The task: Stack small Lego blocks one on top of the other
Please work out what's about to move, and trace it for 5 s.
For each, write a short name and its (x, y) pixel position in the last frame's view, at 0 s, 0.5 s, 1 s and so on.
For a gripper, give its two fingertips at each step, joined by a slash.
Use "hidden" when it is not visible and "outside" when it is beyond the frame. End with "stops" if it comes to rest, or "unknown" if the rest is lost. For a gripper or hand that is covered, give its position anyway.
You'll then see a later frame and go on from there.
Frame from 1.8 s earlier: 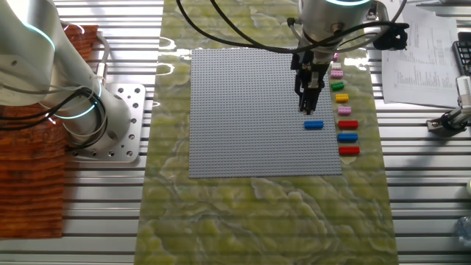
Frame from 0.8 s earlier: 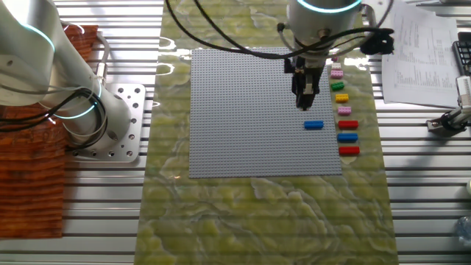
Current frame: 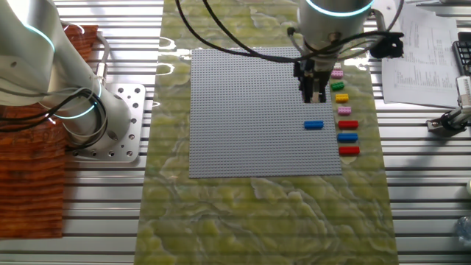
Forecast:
gripper: (308, 97)/(308, 99) (315, 109)/(315, 109) (322, 118)/(322, 118) (328, 126)/(328, 126) (330, 126)/(330, 126) (329, 126)/(329, 126) (330, 126)/(330, 126) (331, 124)/(331, 124) (330, 123)/(330, 123) (330, 124)/(332, 131) (336, 130)/(337, 137)

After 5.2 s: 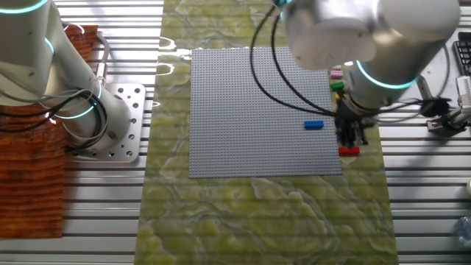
gripper: (340, 134)/(342, 141) (347, 142)/(350, 149) (351, 140)/(355, 154) (352, 145)/(354, 155) (352, 145)/(354, 153) (351, 143)/(354, 157) (351, 143)/(354, 157) (352, 147)/(353, 154) stops

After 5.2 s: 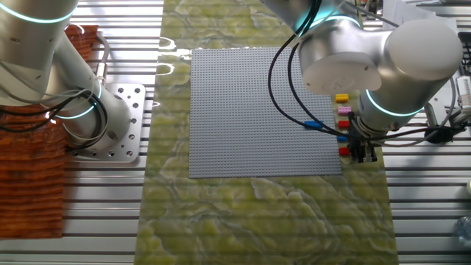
long red Lego brick: (350, 151) (350, 151) (350, 151) (351, 149) (353, 141) (353, 130) (350, 117) (349, 113) (346, 111) (344, 110) (341, 110)
gripper: (351, 147)/(353, 154) (351, 147)/(353, 154) (351, 147)/(353, 154) (352, 148)/(353, 153) (355, 141)/(356, 146) (354, 122)/(355, 126) (351, 112)/(352, 116) (351, 110)/(351, 115) (346, 108)/(346, 112) stops

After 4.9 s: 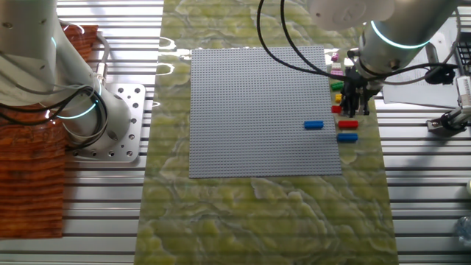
long red Lego brick: (341, 110) (341, 110) (326, 113) (319, 117) (319, 118) (318, 120) (317, 121) stops
gripper: (343, 106)/(344, 111) (343, 106)/(343, 111) (328, 110)/(329, 114) (321, 114)/(321, 118) (316, 115)/(317, 120) (318, 117)/(318, 121) stops

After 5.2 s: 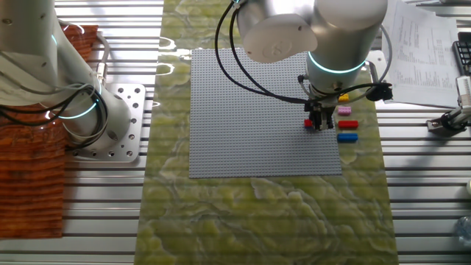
gripper: (316, 120)/(316, 124) (316, 120)/(317, 124) (317, 120)/(318, 124) (317, 120)/(318, 124) (317, 120)/(318, 124) (317, 120)/(318, 124) (317, 120)/(318, 124) (318, 118)/(319, 122) (318, 115)/(320, 124) (320, 109)/(322, 122) (320, 117)/(320, 118)

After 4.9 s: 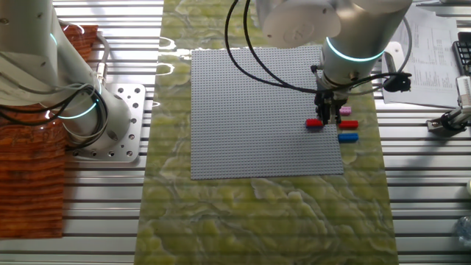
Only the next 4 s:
gripper: (321, 116)/(321, 118) (321, 120)/(321, 120) (319, 121)/(319, 121) (319, 121)/(319, 121) (319, 116)/(319, 116) (319, 113)/(319, 113) (327, 119)/(327, 119) (347, 121)/(348, 127) (350, 119)/(351, 124)

